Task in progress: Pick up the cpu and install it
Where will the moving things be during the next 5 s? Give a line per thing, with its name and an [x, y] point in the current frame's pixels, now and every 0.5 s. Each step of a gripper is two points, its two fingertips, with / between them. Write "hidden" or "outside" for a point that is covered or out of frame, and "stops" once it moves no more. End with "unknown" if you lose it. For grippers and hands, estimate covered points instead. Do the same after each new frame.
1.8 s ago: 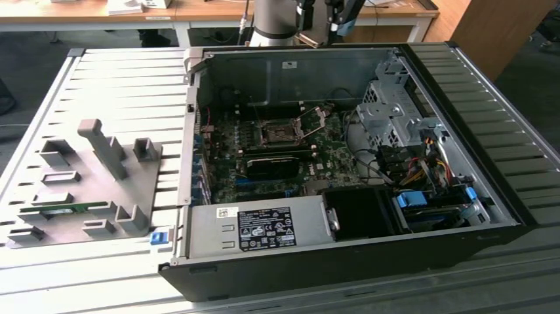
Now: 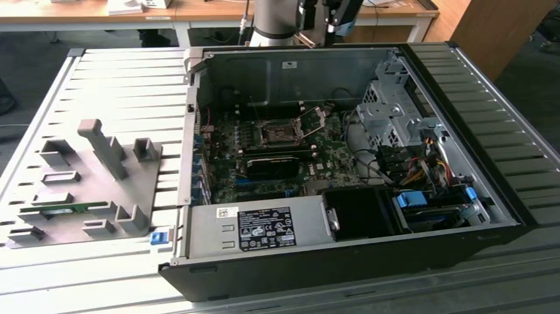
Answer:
square silver CPU chip: [309, 38] [308, 38] [308, 38] [307, 38] [307, 38] [306, 38] [306, 38] [305, 38] [304, 38] [301, 39] [297, 39]
gripper: [326, 49]/[308, 37] [325, 50]/[308, 37] [325, 50]/[309, 37] [324, 50]/[309, 37] [324, 51]/[309, 37] [323, 51]/[310, 37] [323, 51]/[310, 37] [322, 51]/[310, 37] [321, 52]/[311, 37] [318, 53]/[309, 38] [311, 54]/[302, 39]

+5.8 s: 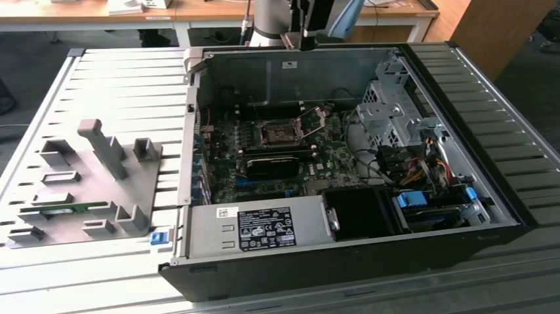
square silver CPU chip: [292, 41] [290, 42] [289, 42] [288, 43] [288, 43] [287, 44] [287, 45] [286, 47] [285, 49] [284, 51] [284, 56]
gripper: [305, 55]/[297, 40] [303, 56]/[294, 41] [301, 56]/[293, 41] [300, 57]/[292, 42] [299, 57]/[292, 42] [299, 58]/[292, 43] [299, 59]/[291, 44] [298, 60]/[290, 45] [297, 62]/[290, 47] [297, 65]/[290, 50] [296, 69]/[289, 54]

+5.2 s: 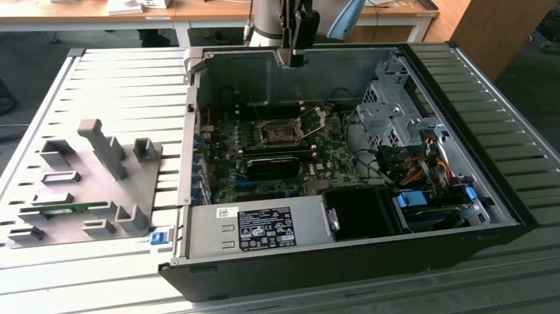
square silver CPU chip: [283, 58] [283, 61] [282, 65] [282, 69] [282, 73] [281, 77] [281, 79] [281, 81] [280, 83] [280, 86] [280, 89]
gripper: [296, 71]/[289, 56] [295, 74]/[289, 59] [294, 78]/[288, 63] [293, 82]/[288, 67] [293, 86]/[288, 71] [292, 90]/[288, 75] [292, 92]/[288, 76] [292, 94]/[288, 79] [292, 96]/[287, 81] [291, 99]/[287, 83] [291, 103]/[287, 87]

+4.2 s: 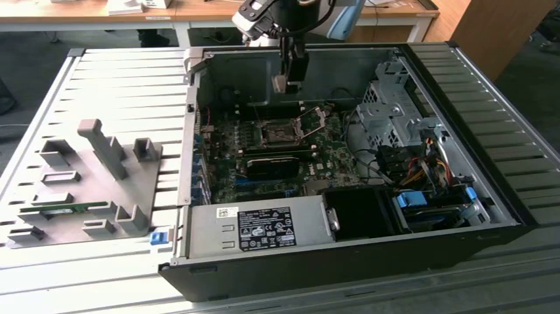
square silver CPU chip: [280, 84] [280, 87] [280, 91] [279, 94] [279, 97] [279, 101] [279, 104] [279, 107] [278, 110] [278, 113] [277, 116]
gripper: [291, 97]/[287, 81] [291, 100]/[287, 85] [290, 104]/[286, 88] [290, 107]/[286, 91] [289, 110]/[285, 95] [289, 114]/[285, 98] [289, 116]/[285, 101] [289, 120]/[284, 104] [288, 123]/[284, 107] [288, 125]/[284, 110] [286, 128]/[283, 113]

